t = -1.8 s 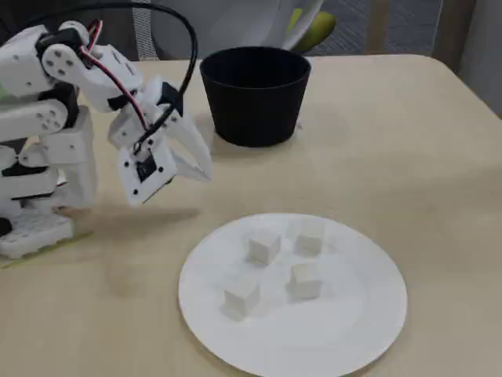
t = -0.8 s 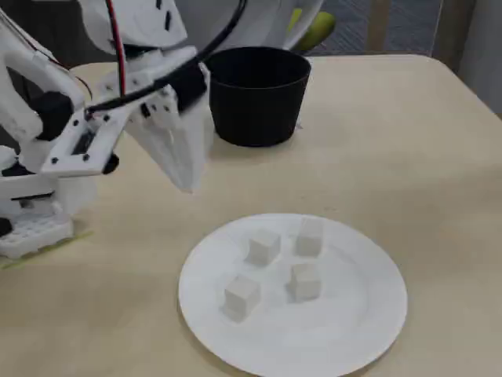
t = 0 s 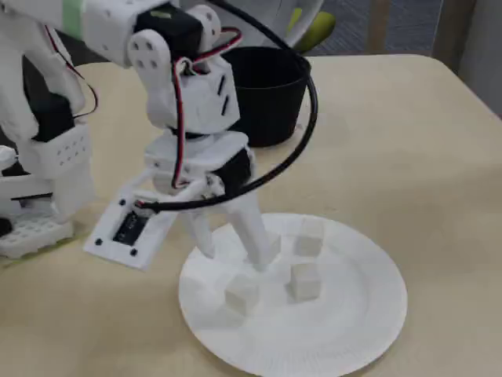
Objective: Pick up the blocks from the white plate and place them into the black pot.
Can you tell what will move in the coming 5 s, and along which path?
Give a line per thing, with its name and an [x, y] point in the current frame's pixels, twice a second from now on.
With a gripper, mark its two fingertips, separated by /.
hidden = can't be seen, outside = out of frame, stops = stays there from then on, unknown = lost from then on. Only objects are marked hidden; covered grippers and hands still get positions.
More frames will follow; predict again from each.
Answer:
white cube: [242, 295] [242, 295] [264, 265] [362, 149] hidden hidden [260, 92] hidden hidden hidden hidden
gripper: [214, 256]/[255, 268] [224, 290]/[279, 311] [233, 302]/[251, 308] [370, 121]/[388, 106] [277, 10]/outside [265, 59]/[272, 47] [271, 58]/[280, 42] [295, 152]/[295, 152] [248, 223]/[248, 223] [247, 245]/[247, 245] [273, 261]/[305, 252]

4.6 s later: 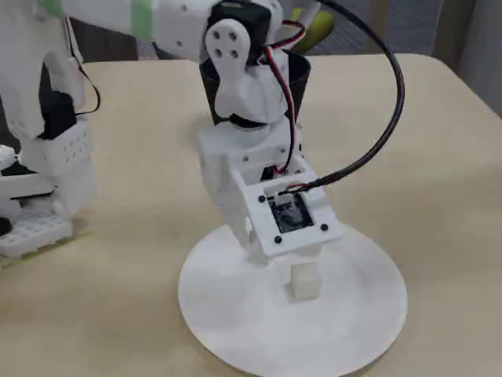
white cube: [306, 281] [306, 281] [306, 281] hidden hidden [334, 79] [288, 34] hidden hidden hidden hidden
gripper: [252, 246]/[252, 246] [273, 262]/[321, 250] [277, 271]/[346, 260] [293, 285]/[317, 283] [313, 271]/[334, 268] [338, 59]/[355, 49] [271, 50]/[284, 44] [261, 53]/[276, 46] [268, 63]/[270, 62] [282, 175]/[282, 175] [289, 212]/[339, 206]

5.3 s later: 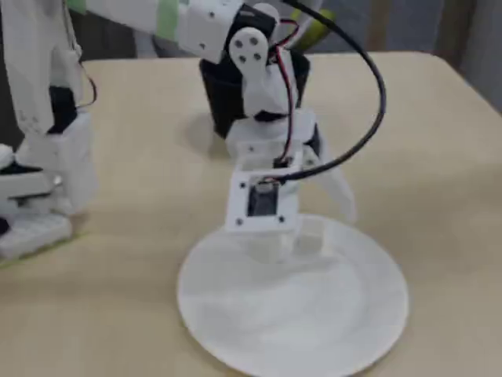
white cube: [310, 237] [310, 237] hidden hidden [340, 11] hidden hidden hidden hidden hidden hidden
gripper: [287, 226]/[349, 223] [302, 231]/[357, 227] [307, 244]/[325, 244] [366, 179]/[383, 171] [318, 12]/outside [266, 61]/[276, 51] [252, 64]/[278, 28] [267, 118]/[267, 118] [254, 196]/[254, 196] [261, 210]/[280, 210] [243, 222]/[300, 232]

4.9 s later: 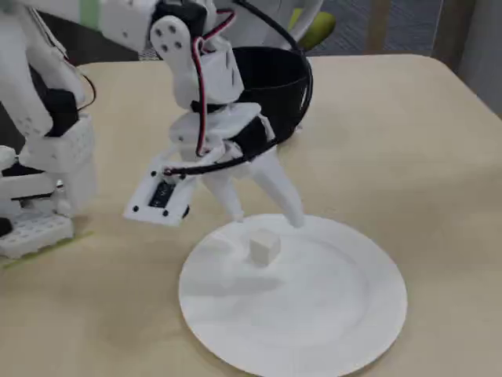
white cube: [264, 246] [265, 246] [271, 245] [312, 203] [318, 77] hidden hidden hidden hidden hidden hidden
gripper: [245, 221]/[300, 229] [251, 237]/[312, 246] [267, 253]/[287, 255] [314, 218]/[330, 213] [302, 60]/[311, 46] [235, 41]/[239, 27] [235, 72]/[239, 59] [242, 74]/[256, 26] [270, 73]/[270, 73] [261, 89]/[261, 89] [228, 133]/[228, 133]

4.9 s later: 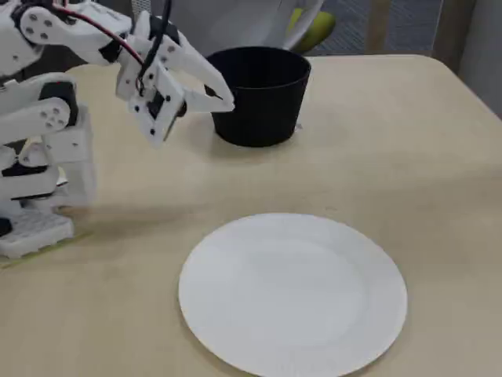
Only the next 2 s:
gripper: [231, 113]/[231, 113] [215, 170]/[215, 170] [213, 175]/[213, 175] stops

